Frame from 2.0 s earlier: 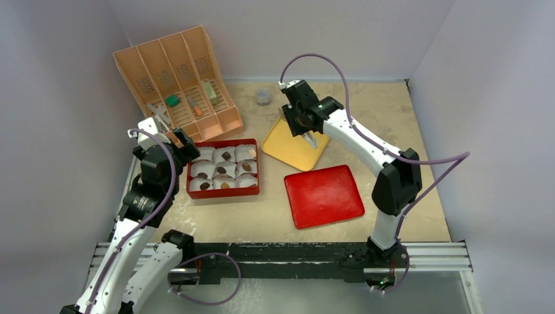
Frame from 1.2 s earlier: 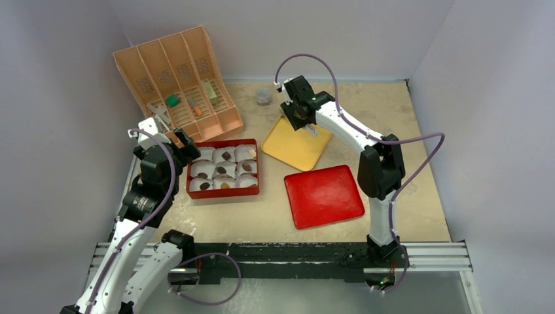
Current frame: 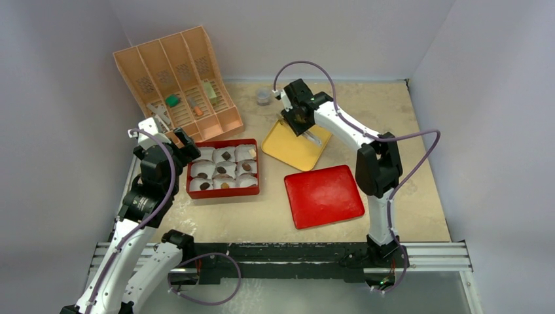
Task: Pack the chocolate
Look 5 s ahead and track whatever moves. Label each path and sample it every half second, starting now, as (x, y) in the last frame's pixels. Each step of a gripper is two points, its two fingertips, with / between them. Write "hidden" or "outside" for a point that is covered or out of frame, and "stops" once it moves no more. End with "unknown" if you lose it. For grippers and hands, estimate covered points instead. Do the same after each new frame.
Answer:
metal tongs: (299, 130) (299, 130) (299, 125) (276, 127) (246, 138) (230, 150) (226, 156) (227, 156) (231, 153) (241, 148) (294, 125)
brown chocolate piece: hidden hidden (282, 113) (254, 113) (221, 126) (205, 140) (201, 150) (200, 154) stops
robot's right gripper: (298, 133)/(303, 129) (298, 134)/(304, 129) (297, 129)/(303, 125) (274, 128)/(280, 124) (240, 140)/(246, 136) (228, 157)/(233, 152) (225, 162)/(230, 157) (225, 162)/(231, 157) (225, 162)/(231, 157) (235, 150)/(241, 145) (290, 122)/(297, 120)

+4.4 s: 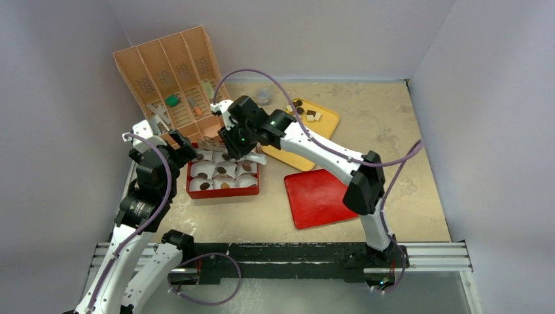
metal tongs: (233, 151) (286, 128) (339, 108) (347, 118) (356, 128) (359, 132) stops
robot's left gripper: (162, 149)/(186, 138) (163, 149)/(188, 138) (165, 149)/(190, 138) (165, 149)/(190, 138) (166, 149)/(190, 138) (166, 149)/(191, 138) (166, 149)/(191, 138) (165, 149)/(190, 138) (165, 149)/(190, 138) (166, 148)/(190, 138) (203, 144)/(223, 148)
robot's right gripper: (231, 154)/(237, 149) (282, 125)/(289, 122) (337, 115)/(344, 115) (354, 132)/(363, 132) (350, 133)/(365, 134) (349, 126)/(358, 128) (300, 149)/(306, 149) (282, 176)/(287, 175) (284, 186)/(288, 185) (285, 185)/(285, 185) (288, 182)/(288, 182)

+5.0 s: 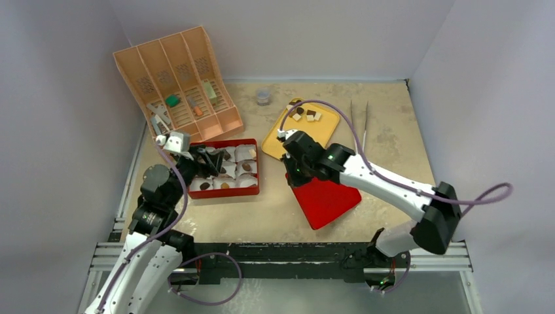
red box lid: (323, 193) (319, 197) (312, 197) (305, 197) (299, 198) (287, 194) (290, 190) (290, 169) (261, 113) (234, 63) (227, 73)
robot's left gripper: (206, 144)/(224, 149) (249, 157)/(253, 175) (273, 163)/(269, 180) (282, 172)/(273, 185) (281, 174)/(273, 186) (281, 166)/(274, 179) (279, 179)/(273, 185) (276, 157)/(276, 161) (255, 108)/(258, 110) (219, 90)/(220, 90) (214, 93)/(215, 92)
robot's right gripper: (289, 182)/(289, 182) (294, 192)/(294, 192) (287, 197)/(287, 197) (281, 192)/(281, 192) (277, 192)/(277, 192) (274, 191)/(274, 191) (273, 191)/(273, 191) (281, 156)/(295, 144) (288, 114)/(313, 106) (288, 94)/(297, 98) (271, 84)/(271, 88)

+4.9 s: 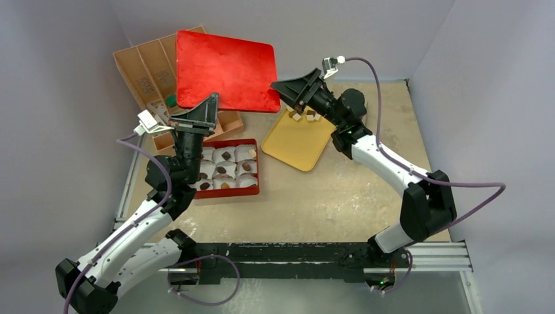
red box lid: (227, 72) (225, 76) (222, 80) (226, 102) (230, 124) (216, 146) (210, 158) (215, 157) (220, 157) (223, 159) (225, 163)
robot's left gripper: (214, 93)/(215, 92) (212, 95)/(213, 94) (205, 105)/(209, 99) (167, 134)/(180, 116) (149, 143)/(169, 124) (140, 134)/(162, 114) (143, 137)/(167, 118) (170, 136)/(194, 123) (169, 145)/(189, 131) (177, 160)/(195, 149) (184, 162)/(202, 153)
robot's right gripper: (272, 84)/(272, 89) (266, 84)/(266, 87) (263, 87)/(263, 88) (265, 99)/(265, 100) (257, 115)/(257, 116) (232, 142)/(233, 143) (230, 145)/(231, 146) (236, 147)/(236, 148) (244, 150)/(244, 150) (251, 152)/(252, 155) (262, 150)/(265, 156)

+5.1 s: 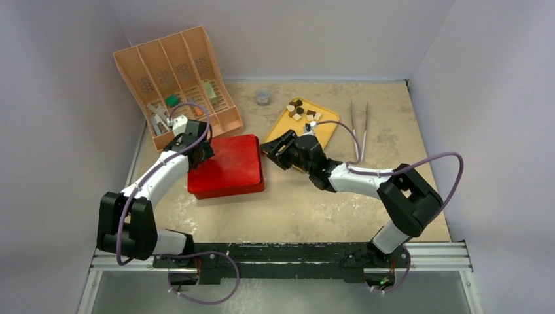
robot's left gripper: (186, 163)/(203, 154) (184, 164)/(204, 154) (193, 160)/(207, 154) (192, 159)/(206, 152) (194, 157)/(206, 151) (202, 157)/(211, 153) (205, 153)/(212, 149) (200, 133)/(201, 133) (202, 141)/(203, 140) stops
robot's right gripper: (261, 147)/(267, 155) (254, 147)/(268, 151) (255, 159)/(266, 160) (259, 161)/(266, 162) (266, 155)/(269, 155) (255, 174)/(255, 174) (257, 164)/(257, 164) (250, 125)/(250, 125) (253, 134)/(253, 134) (256, 127)/(256, 127) (256, 139)/(256, 139)

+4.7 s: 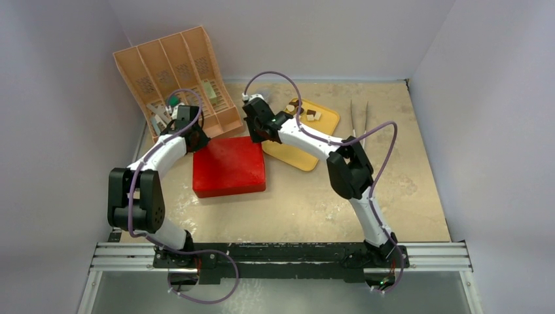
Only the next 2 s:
robot's left gripper: (203, 144)/(204, 144) (193, 142)/(193, 141) (196, 162)/(197, 162) (195, 150)/(204, 142) (228, 135)/(246, 134)
robot's right gripper: (256, 137)/(256, 137) (254, 139)/(254, 139) (259, 166)/(259, 166) (265, 163)/(270, 161) (272, 143)/(297, 138)

